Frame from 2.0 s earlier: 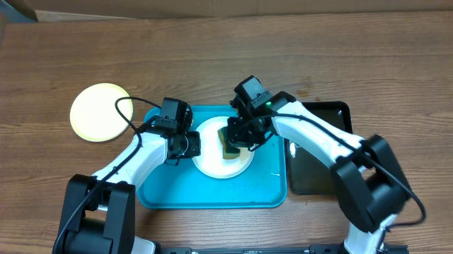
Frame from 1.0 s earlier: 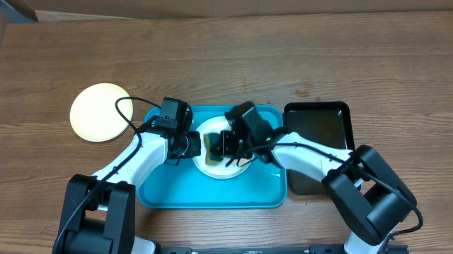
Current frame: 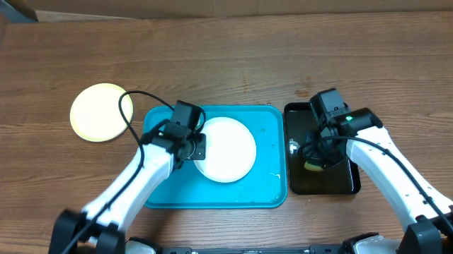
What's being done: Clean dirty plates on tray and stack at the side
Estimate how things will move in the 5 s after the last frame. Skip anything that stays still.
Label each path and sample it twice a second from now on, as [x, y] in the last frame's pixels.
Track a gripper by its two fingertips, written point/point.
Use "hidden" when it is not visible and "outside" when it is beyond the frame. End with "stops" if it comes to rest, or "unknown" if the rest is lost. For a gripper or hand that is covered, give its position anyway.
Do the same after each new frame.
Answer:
white plate: [224, 150] [222, 145] [228, 129] [237, 116] [247, 111] [270, 108] [298, 105] [321, 105] [331, 105] [312, 93] [255, 81]
green and yellow sponge: [315, 157] [326, 165] [327, 173] stops
robot's left gripper: [193, 145]/[193, 145] [191, 139]/[191, 139] [194, 127]/[194, 127] [200, 112]/[200, 112] [209, 107]/[209, 107] [236, 101]/[236, 101] [263, 91]/[263, 91] [298, 94]/[298, 94] [311, 91]/[311, 91] [286, 87]/[286, 87] [188, 75]/[188, 75]
robot's right gripper: [317, 155]/[317, 155] [330, 162]/[330, 162] [316, 170]/[334, 176] [308, 168]/[338, 184] [314, 176]/[323, 180] [319, 128]/[349, 147] [386, 115]/[408, 145] stops

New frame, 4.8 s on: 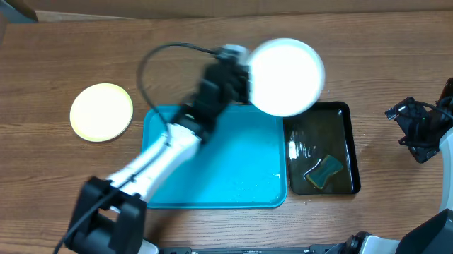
white plate: [285, 77] [209, 87] [133, 96] [90, 105] [99, 110] stops
robot's left gripper: [244, 68]/[244, 68] [113, 101]/[113, 101] [73, 124]/[73, 124] [66, 127]/[66, 127] [74, 125]/[91, 98] [108, 105]/[132, 87] stops
robot's right gripper: [389, 116]/[410, 147] [389, 116]/[410, 147] [389, 116]/[410, 147] [389, 116]/[410, 147] [389, 116]/[410, 147] [389, 116]/[410, 147] [389, 116]/[410, 147] [389, 116]/[410, 147] [341, 104]/[374, 122] [378, 125]/[419, 123] [365, 145]/[408, 133]

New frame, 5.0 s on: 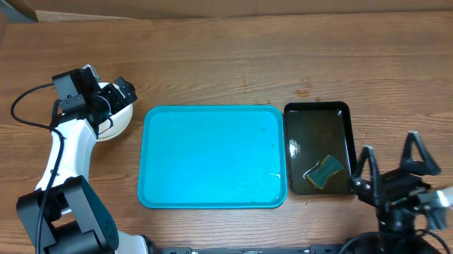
robot's left gripper: [108, 105]/[132, 87] [108, 105]/[132, 87] [108, 105]/[132, 87] [108, 105]/[132, 87] [108, 105]/[132, 87] [116, 102]/[142, 86] [139, 73]/[173, 67] [115, 102]/[158, 102] [127, 140]/[165, 143] [120, 139]/[158, 140] [127, 150]/[164, 148]
robot's right gripper: [365, 145]/[408, 133] [329, 141]/[364, 135] [321, 149]/[360, 140] stops

